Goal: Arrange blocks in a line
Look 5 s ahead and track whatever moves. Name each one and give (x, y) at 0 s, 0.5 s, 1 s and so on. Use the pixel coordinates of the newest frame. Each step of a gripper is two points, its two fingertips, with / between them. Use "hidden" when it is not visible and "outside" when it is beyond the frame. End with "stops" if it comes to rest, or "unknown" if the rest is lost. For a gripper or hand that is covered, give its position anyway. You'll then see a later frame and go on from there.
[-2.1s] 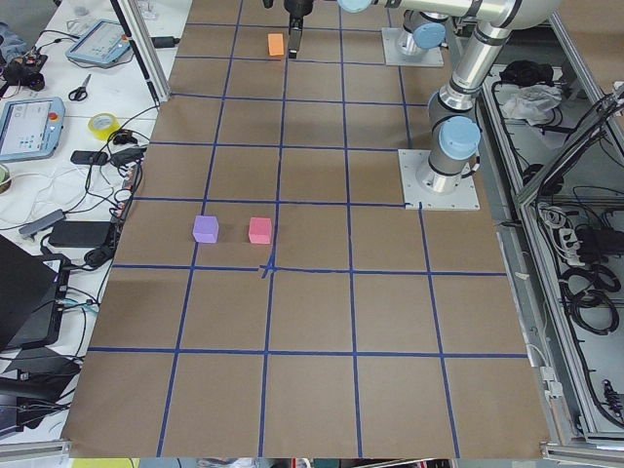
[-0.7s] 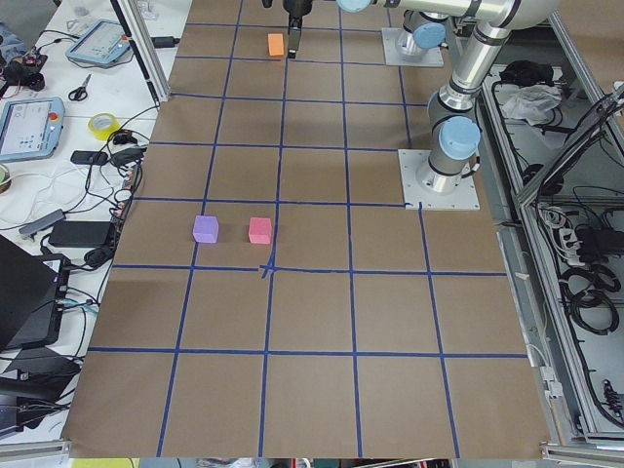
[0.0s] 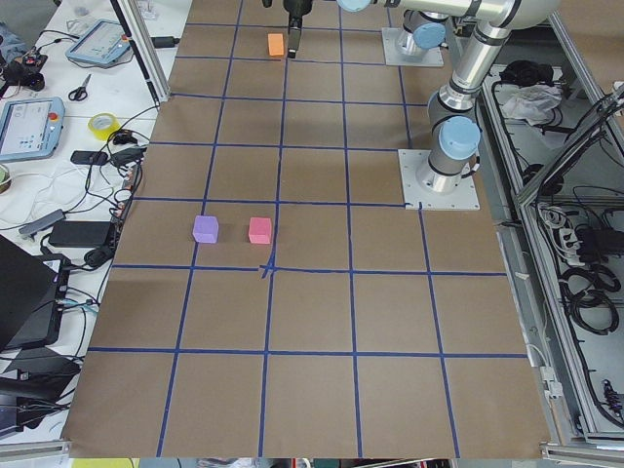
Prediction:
robot's right gripper: outside outside outside outside (285, 4)/outside (274, 20)/(271, 7) (272, 34)/(269, 21) (273, 41)/(271, 29) (275, 48)/(273, 36) (273, 53)/(272, 41) (271, 53)/(270, 45)

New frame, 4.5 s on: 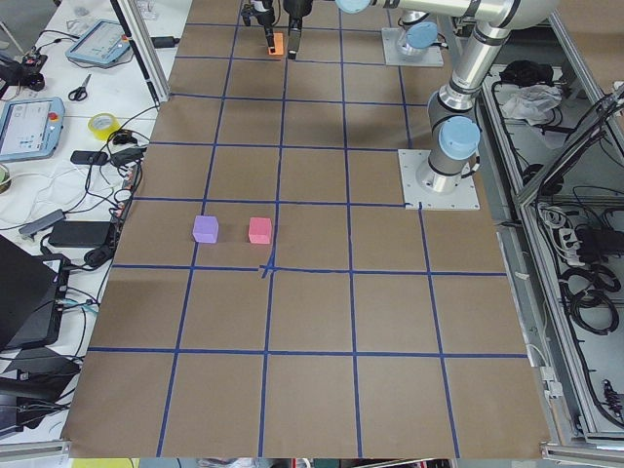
orange block: (276, 44) (271, 49) (266, 54) (261, 58) (258, 79) (254, 100) (254, 103) stops
robot's right gripper: (273, 53)/(271, 42) (271, 53)/(270, 45) (263, 50)/(263, 42) (255, 65)/(258, 57) (250, 88)/(253, 80) (248, 107)/(251, 99) (248, 114)/(251, 103) (246, 104)/(251, 90) (246, 61)/(251, 48) (262, 12)/(263, 0) outside

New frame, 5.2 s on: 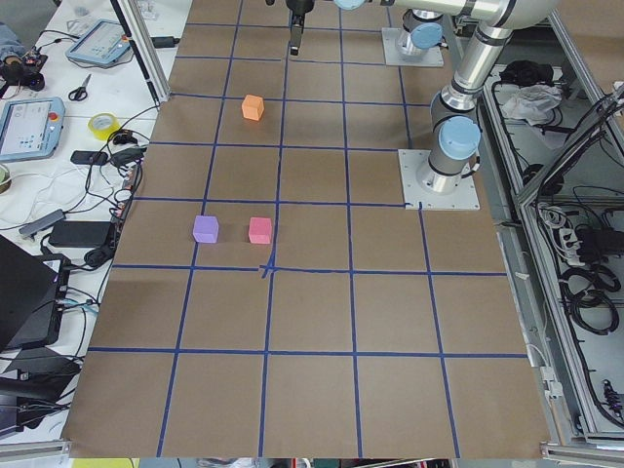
orange block: (253, 107) (253, 107) (253, 107) (253, 107) (253, 107) (252, 108) (240, 119) (227, 130) (215, 141) (209, 169) (204, 195)
robot's left gripper: (293, 56)/(296, 36) (288, 54)/(291, 34) (276, 56)/(279, 36) (254, 81)/(259, 61) (246, 103)/(252, 85) (244, 112)/(249, 96) (242, 112)/(246, 101) (225, 112)/(229, 102) (208, 146)/(208, 134) (197, 181)/(196, 168) (193, 203)/(194, 189)

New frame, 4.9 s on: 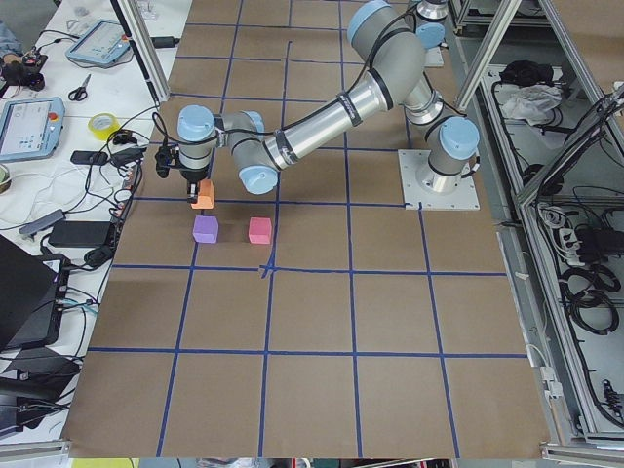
orange block: (203, 194) (210, 202) (216, 210) (223, 218) (227, 220) (230, 223) (233, 225) stops
robot's left gripper: (193, 200)/(194, 187) (198, 220)/(200, 207) (204, 226)/(206, 212) (212, 226)/(214, 212) (218, 229)/(219, 215) (222, 230)/(224, 216) (224, 232)/(225, 218) (226, 234)/(227, 220) stops

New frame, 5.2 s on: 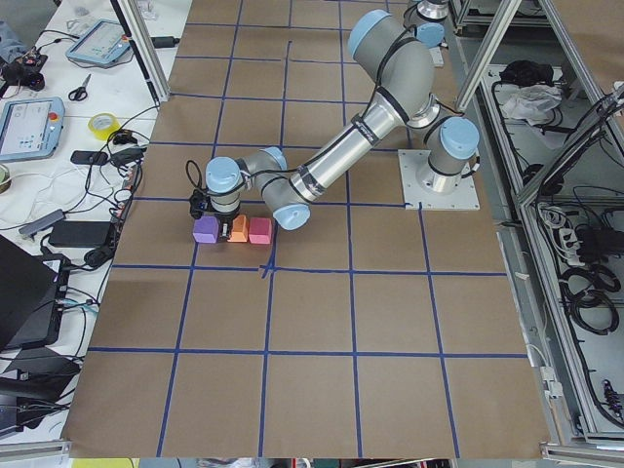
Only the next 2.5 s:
robot's left gripper: (228, 236)/(230, 222) (228, 237)/(230, 222) (227, 240)/(230, 218) (227, 232)/(230, 208) (244, 180)/(249, 155) (261, 88)/(268, 66)

